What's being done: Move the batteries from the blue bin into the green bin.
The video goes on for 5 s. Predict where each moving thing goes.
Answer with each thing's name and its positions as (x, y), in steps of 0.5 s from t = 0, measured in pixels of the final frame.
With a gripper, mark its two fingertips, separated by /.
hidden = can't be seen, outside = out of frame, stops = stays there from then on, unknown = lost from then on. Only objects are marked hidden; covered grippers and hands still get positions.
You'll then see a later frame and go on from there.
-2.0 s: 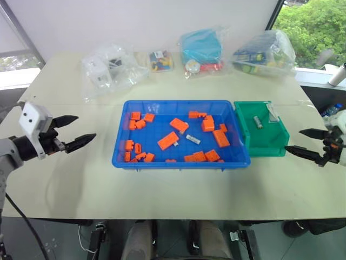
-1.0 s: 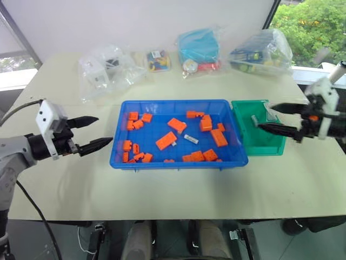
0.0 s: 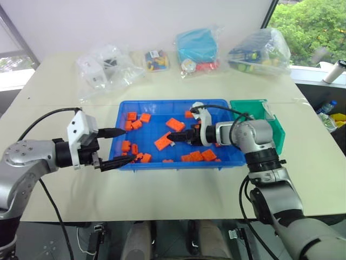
silver battery: (170, 142) (170, 142) (168, 143) (169, 142) (168, 142) (165, 143) (232, 115) (257, 127) hidden hidden hidden
long orange brick: (164, 141) (164, 140) (157, 139) (135, 136) stops
left gripper: (127, 132)/(136, 157) (126, 126)/(138, 151) (126, 127)/(137, 151) (130, 127)/(142, 152) (132, 127)/(144, 153) (135, 126)/(146, 151) (140, 127)/(149, 152) (141, 127)/(150, 152) (142, 126)/(150, 151) (137, 127)/(148, 152) (139, 122)/(149, 147)
right gripper: (169, 135)/(167, 137) (165, 138)/(163, 140) (164, 134)/(162, 135) (150, 121)/(146, 133) (161, 134)/(158, 145) (165, 140)/(163, 146) (234, 116)/(230, 119) (233, 120)/(228, 125) (174, 111)/(164, 123) (189, 115)/(181, 133) (188, 135)/(182, 154)

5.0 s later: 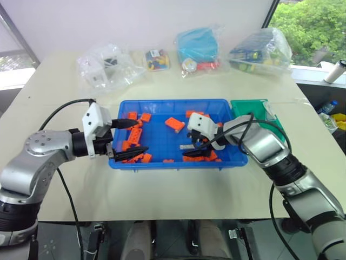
silver battery: (187, 147) (189, 146) (258, 122) (256, 143) hidden (257, 143) (256, 143) hidden hidden hidden hidden
silver battery: (180, 128) (180, 128) (180, 128) (179, 128) (179, 128) (178, 131) hidden (177, 131) (180, 130) (185, 126) (189, 123)
long orange brick: (175, 124) (175, 124) (175, 124) (173, 124) (174, 124) (166, 124) (145, 133) (145, 141) stops
left gripper: (139, 122)/(149, 147) (143, 122)/(152, 148) (144, 125)/(154, 150) (148, 125)/(156, 150) (146, 125)/(154, 150) (142, 123)/(152, 148) (145, 122)/(154, 147) stops
right gripper: (188, 135)/(182, 154) (190, 142)/(186, 147) (258, 121)/(255, 125) (220, 98)/(209, 112) (169, 115)/(166, 127) (161, 119)/(160, 129) (158, 120)/(154, 132) (180, 123)/(175, 131) (181, 126)/(178, 130) (186, 121)/(184, 129) (190, 116)/(189, 129)

